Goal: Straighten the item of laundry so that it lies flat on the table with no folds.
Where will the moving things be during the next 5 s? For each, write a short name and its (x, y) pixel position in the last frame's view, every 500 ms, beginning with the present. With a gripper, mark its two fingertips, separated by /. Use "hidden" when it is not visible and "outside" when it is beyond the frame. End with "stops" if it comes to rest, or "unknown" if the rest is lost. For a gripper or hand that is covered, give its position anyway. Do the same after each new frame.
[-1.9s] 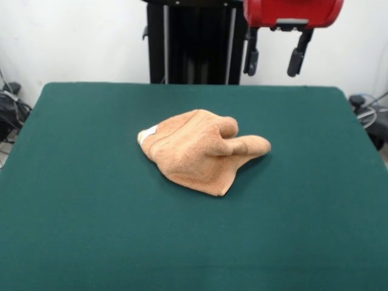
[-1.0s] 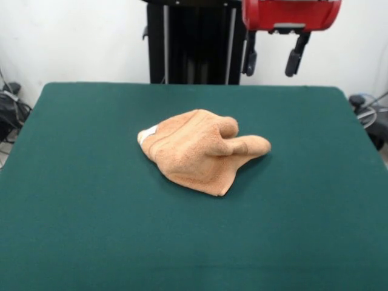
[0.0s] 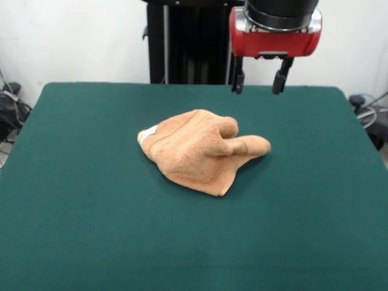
gripper: (272, 93)/(243, 93) (267, 104)/(238, 104) (257, 115)/(229, 116) (255, 123)/(227, 123) (253, 126)/(225, 126) (251, 125)/(223, 125) (250, 125)/(222, 125) (248, 125)/(220, 125) (247, 125)/(219, 125) (240, 126)/(213, 125) (237, 133)/(209, 132)

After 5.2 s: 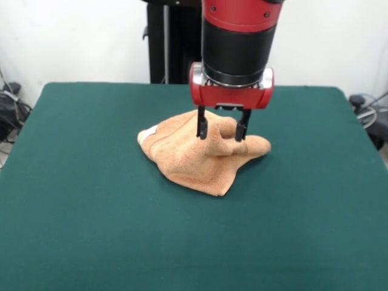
gripper: (235, 140)/(207, 139) (232, 150)/(205, 149) (232, 151)/(205, 150) (231, 154)/(205, 153) (229, 166)/(203, 165) (223, 165)/(197, 164) (216, 157)/(191, 156) (218, 149)/(194, 148) (219, 145)/(194, 144) stops

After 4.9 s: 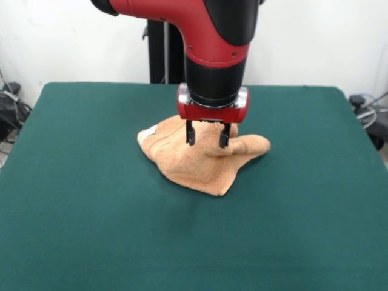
gripper: (219, 146)/(195, 145) (220, 145)/(197, 144) (226, 143)/(202, 142) (229, 142)/(205, 141) (230, 136)/(206, 136) (230, 135)/(207, 135) (229, 138)/(206, 137) (226, 143)/(202, 142) (225, 146)/(202, 145) stops

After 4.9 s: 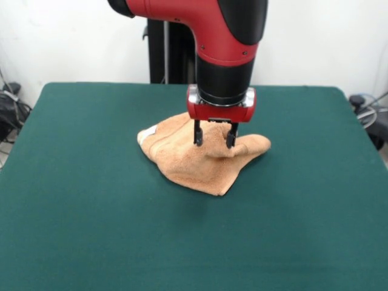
orange towel: (201, 151) (201, 151) (208, 155) (208, 155) (210, 154) (215, 153) (217, 153) (217, 153) (229, 154) (240, 152) (242, 152)
gripper: (226, 146)/(203, 145) (227, 146)/(204, 145) (219, 146)/(217, 145) (219, 146)/(217, 145) (223, 145)/(222, 145) (236, 143)/(235, 143) (237, 143)/(236, 143) (236, 143)/(235, 143) (240, 134)/(239, 134) (246, 111)/(245, 111) (245, 112)/(244, 112)

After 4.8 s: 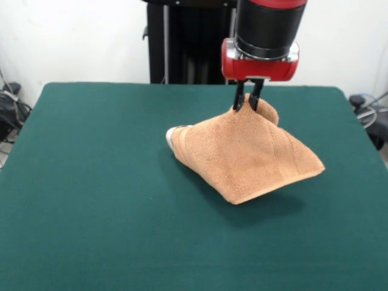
orange towel: (242, 152) (241, 153) (241, 153) (241, 153) (241, 153) (241, 153) (239, 169) (235, 175) (232, 176) stops
gripper: (246, 111)/(244, 111) (245, 113)/(243, 113) (245, 113)/(243, 113) (245, 113)/(243, 113) (245, 113)/(243, 113) (245, 113)/(243, 113) (245, 114)/(243, 114) (257, 115)/(231, 115) stops

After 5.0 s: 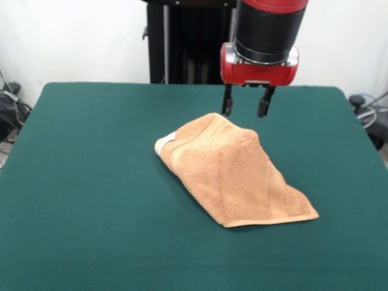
gripper: (257, 116)/(231, 115) (255, 130)/(230, 130) (252, 140)/(228, 140) (248, 138)/(224, 138) (249, 136)/(226, 135) (251, 139)/(227, 138) (251, 142)/(228, 141) (256, 142)/(233, 142) (256, 142)/(233, 142) (252, 141)/(229, 141) (251, 138)/(229, 137)

